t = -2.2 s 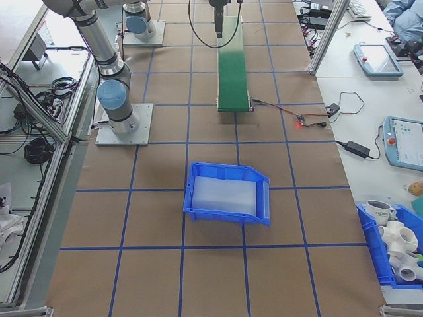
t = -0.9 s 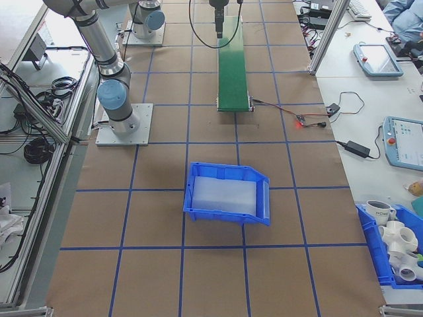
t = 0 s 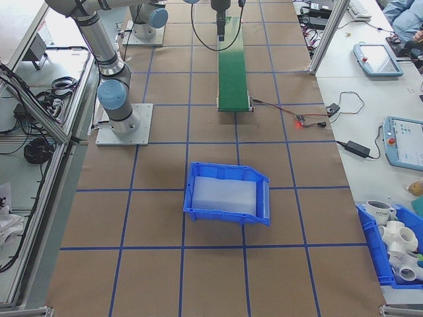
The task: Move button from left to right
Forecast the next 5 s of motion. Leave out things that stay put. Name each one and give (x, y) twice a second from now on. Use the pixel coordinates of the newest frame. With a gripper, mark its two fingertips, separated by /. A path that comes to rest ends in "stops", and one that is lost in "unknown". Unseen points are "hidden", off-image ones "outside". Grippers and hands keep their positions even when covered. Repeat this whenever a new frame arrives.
green push button: hidden hidden hidden hidden hidden hidden hidden (233, 18) (232, 22) (232, 27) hidden
left gripper: (221, 42)/(221, 39) (222, 42)/(222, 39) (223, 42)/(223, 39) (223, 42)/(223, 39) (223, 42)/(223, 39) (223, 42)/(223, 39) (223, 42)/(223, 39) (224, 42)/(224, 39) (225, 43)/(225, 40) (226, 43)/(226, 41) (229, 50)/(228, 47)

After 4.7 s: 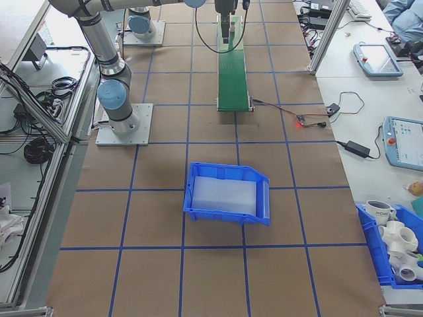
green push button: (232, 28) hidden hidden hidden hidden hidden hidden (235, 80) (241, 75) (241, 93) (238, 123)
left gripper: (226, 44)/(226, 41) (230, 53)/(230, 50) (234, 63)/(233, 59) (237, 72)/(237, 68) (236, 74)/(235, 70) (235, 78)/(235, 74) (235, 82)/(235, 78) (236, 85)/(235, 81) (243, 82)/(243, 78) (244, 101)/(243, 96) (241, 132)/(241, 127)

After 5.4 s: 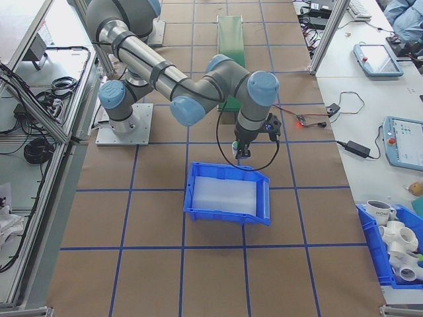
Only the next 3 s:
green push button: (236, 148) (233, 164) (231, 180) (228, 192) (228, 196) stops
left gripper: (239, 158)/(239, 153) (237, 173)/(236, 168) (234, 189)/(233, 184) (232, 201)/(231, 195) (233, 204)/(232, 196) (230, 158)/(230, 151) (228, 102)/(228, 96)

